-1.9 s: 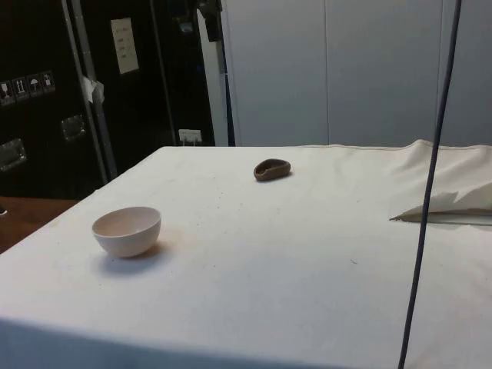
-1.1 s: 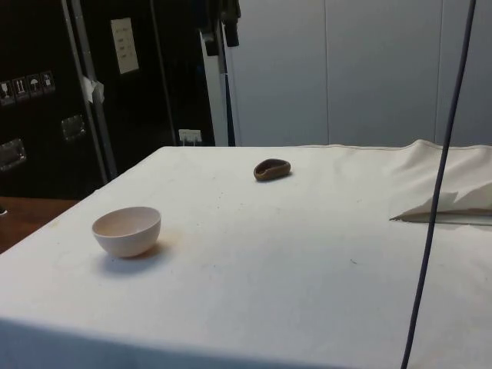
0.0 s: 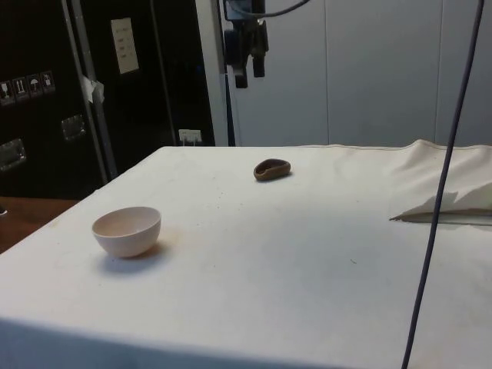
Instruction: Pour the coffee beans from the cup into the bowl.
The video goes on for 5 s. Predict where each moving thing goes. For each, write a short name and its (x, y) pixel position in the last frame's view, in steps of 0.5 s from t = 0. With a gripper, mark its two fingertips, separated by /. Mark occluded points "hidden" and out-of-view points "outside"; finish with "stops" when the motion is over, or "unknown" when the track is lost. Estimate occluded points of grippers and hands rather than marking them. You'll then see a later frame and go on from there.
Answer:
black two-finger gripper: (241, 87)/(259, 76) (255, 99)/(272, 88) (263, 115)/(280, 102) (269, 126)/(288, 113) (272, 136)/(293, 122) (270, 144)/(293, 131) (268, 151)/(293, 139) (267, 157)/(293, 147) (270, 160)/(295, 149) (272, 162)/(298, 151) (274, 164)/(299, 153)

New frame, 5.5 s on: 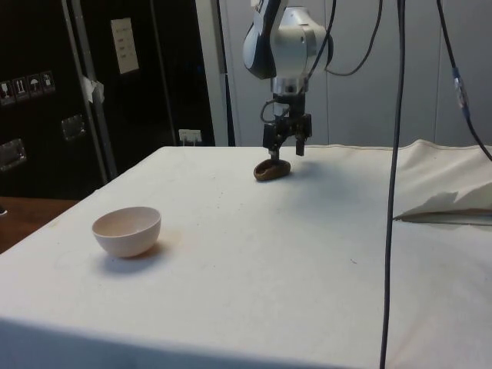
small brown cup: (272, 169) (276, 169) (277, 168) (275, 165) (266, 150) (256, 139) (246, 129) (235, 119) (221, 113) (208, 110) (194, 109)
black two-finger gripper: (275, 166)/(300, 155) (283, 165)/(293, 161) (286, 165)/(290, 162) (284, 162)/(288, 159) (275, 148)/(279, 146) (265, 137)/(270, 135) (256, 127)/(260, 124) (245, 117)/(249, 115) (232, 110)/(236, 108) (219, 107)/(223, 104) (205, 106)/(210, 103)

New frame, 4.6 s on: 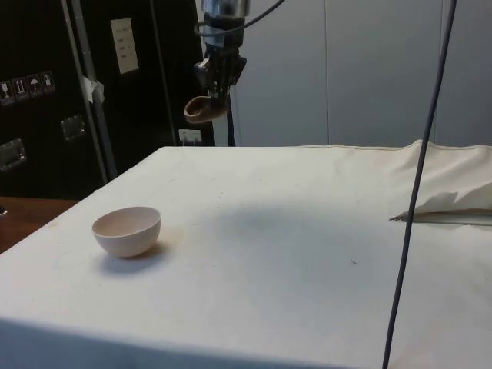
small brown cup: (205, 109) (192, 109) (178, 110) (164, 114) (148, 119) (135, 130) (135, 140) (136, 148) (133, 153) (130, 156) (126, 160)
black two-finger gripper: (216, 106)/(221, 104) (202, 106)/(207, 103) (189, 106)/(194, 104) (174, 109)/(179, 107) (158, 114)/(163, 111) (145, 123)/(149, 121) (143, 132)/(148, 130) (142, 139)/(147, 137) (139, 144)/(144, 141) (134, 146)/(139, 144) (128, 149)/(133, 147)

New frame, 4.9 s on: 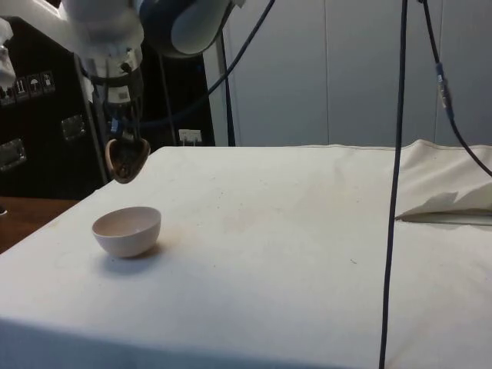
black two-finger gripper: (129, 148)/(134, 146) (125, 151)/(130, 148) (125, 146)/(129, 143) (123, 144)/(128, 141) (121, 142)/(126, 139) (121, 142)/(125, 138) (125, 140)/(129, 136) (128, 138)/(132, 134) (130, 137)/(134, 133) (130, 138)/(133, 135) (131, 147)/(133, 142)

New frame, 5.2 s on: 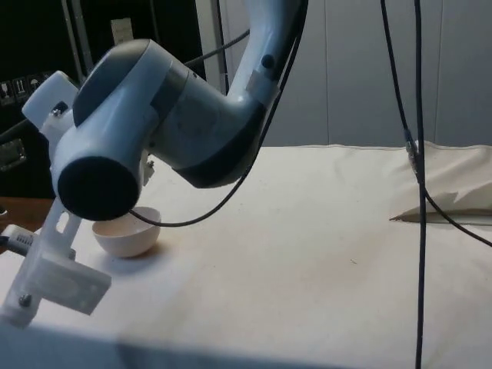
small brown cup: hidden hidden hidden hidden hidden hidden hidden hidden (145, 125) (154, 126) (162, 127)
black two-finger gripper: (133, 151)/(135, 146) (138, 159)/(141, 155) (137, 152)/(139, 148) (137, 147)/(139, 142) (138, 139)/(141, 135) (140, 131)/(143, 127) (142, 125)/(146, 121) (145, 119)/(149, 115) (148, 114)/(152, 110) (156, 115)/(160, 111) (164, 116)/(168, 113)

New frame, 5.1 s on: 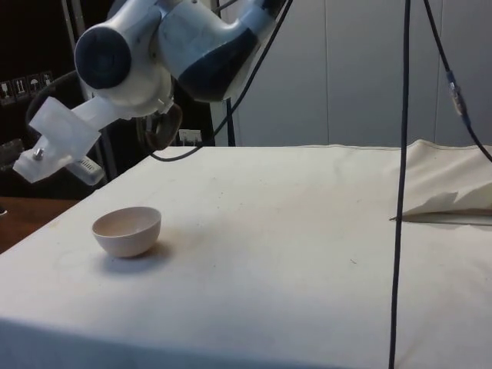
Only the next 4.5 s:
small brown cup: (164, 127) (174, 125) (185, 125) (196, 128) (204, 138) (213, 145) (223, 149) (230, 154) (234, 160) (238, 167)
black two-finger gripper: (165, 116)/(169, 113) (175, 114)/(179, 111) (186, 114)/(190, 111) (197, 117)/(201, 114) (205, 127)/(209, 124) (215, 135)/(219, 132) (226, 139)/(229, 136) (232, 145)/(236, 142) (237, 151)/(241, 148) (241, 158)/(246, 155)

